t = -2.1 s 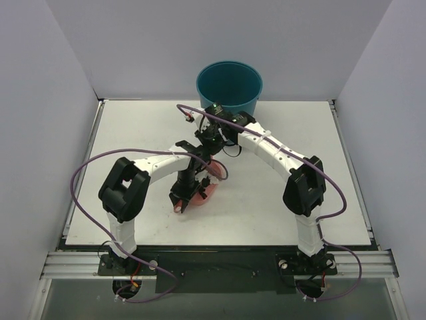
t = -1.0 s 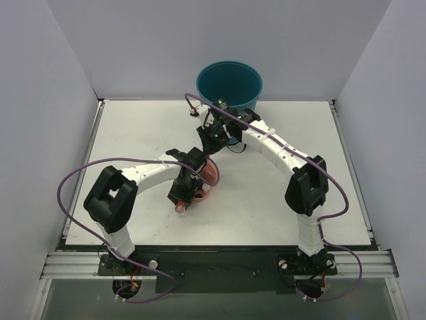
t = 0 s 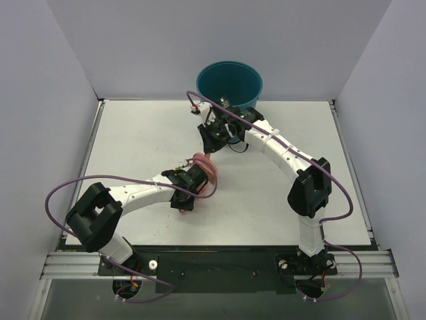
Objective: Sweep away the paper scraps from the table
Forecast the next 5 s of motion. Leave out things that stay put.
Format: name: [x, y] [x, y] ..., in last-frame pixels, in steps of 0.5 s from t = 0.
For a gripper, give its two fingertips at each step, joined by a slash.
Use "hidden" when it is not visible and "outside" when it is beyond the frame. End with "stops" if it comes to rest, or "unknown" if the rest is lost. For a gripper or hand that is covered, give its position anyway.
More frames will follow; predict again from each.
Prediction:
pink dustpan: [198, 184] [196, 186] [194, 188] [194, 188] [189, 185] [186, 182] [183, 178] [183, 169] [185, 155] [191, 124] [201, 79]
pink hand brush: [206, 161] [202, 150] [198, 139] [190, 141] [183, 154] [188, 160] [190, 157] [201, 138] [226, 129] [264, 146] [275, 169]
green paper scrap: [180, 167] [182, 167] [185, 166] [184, 167] hidden hidden [174, 167] [173, 159] [173, 154] hidden [188, 73]
white paper scrap: hidden hidden hidden hidden hidden hidden hidden hidden [197, 155] [199, 146] hidden
black paper scrap: hidden hidden hidden hidden [191, 191] [194, 186] hidden hidden hidden [196, 153] hidden
robot's left gripper: [180, 208]/[187, 209] [179, 208]/[186, 209] [179, 210]/[186, 211] [179, 210]/[186, 211] [175, 207]/[182, 208] [174, 205]/[181, 206] [174, 203]/[181, 204] [172, 197]/[180, 199] [170, 187]/[177, 189] [176, 155]/[184, 157] [185, 108]/[193, 110]
robot's right gripper: [205, 152]/[206, 151] [206, 151]/[207, 150] [201, 128]/[202, 127] [191, 134]/[193, 134] [193, 155]/[194, 154] [197, 160]/[199, 159] [200, 154]/[201, 154] [204, 137]/[205, 136] [234, 120]/[237, 120] [277, 151]/[280, 152] [280, 171]/[282, 171]

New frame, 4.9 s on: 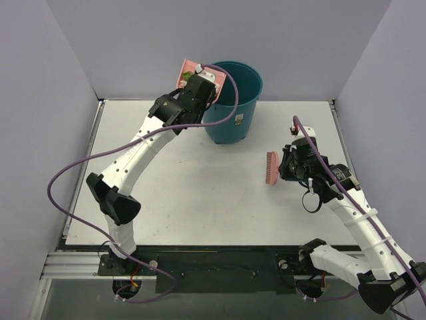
pink dustpan: [200, 82] [205, 57] [216, 60] [213, 59] [211, 58] [212, 56] [209, 53] [188, 47] [184, 108] [211, 167] [226, 186]
pink hand brush: [275, 168] [277, 174] [278, 175] [278, 175] [278, 175] [278, 175] [280, 173] [287, 168] [292, 166] [292, 164] [267, 157]
green paper scrap: [187, 75] [197, 59] [215, 61] hidden hidden hidden hidden hidden hidden hidden hidden
white paper scrap: hidden [191, 63] [208, 61] [209, 66] hidden hidden hidden hidden hidden hidden hidden
robot's left gripper: [185, 115]/[193, 117] [186, 87]/[193, 91] [194, 80]/[198, 86] [191, 80]/[193, 86] [189, 73]/[190, 78] [187, 68]/[187, 73] [184, 72]/[187, 78] [168, 74]/[175, 79] [163, 138]/[172, 140] [198, 197]/[205, 199] [206, 207]/[221, 211]
robot's right gripper: [280, 168]/[282, 169] [281, 174]/[284, 174] [283, 175]/[285, 175] [283, 176]/[285, 176] [283, 176]/[285, 176] [283, 176]/[285, 176] [283, 175]/[286, 176] [290, 170]/[292, 170] [294, 170]/[297, 170] [296, 169]/[298, 169] [276, 159]/[278, 160]

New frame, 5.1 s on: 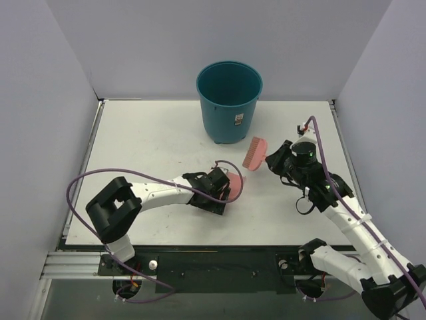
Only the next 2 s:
pink hand brush: [258, 155] [242, 161] [237, 169] [234, 176] [234, 176]
robot's left gripper: [203, 206]/[220, 212] [189, 191]/[210, 194] [186, 188]/[208, 191] [183, 184]/[205, 186] [178, 181]/[200, 182]
robot's right gripper: [267, 159]/[268, 159] [244, 169]/[245, 170] [244, 182]/[254, 187] [262, 170]/[285, 178] [262, 169]/[287, 174]

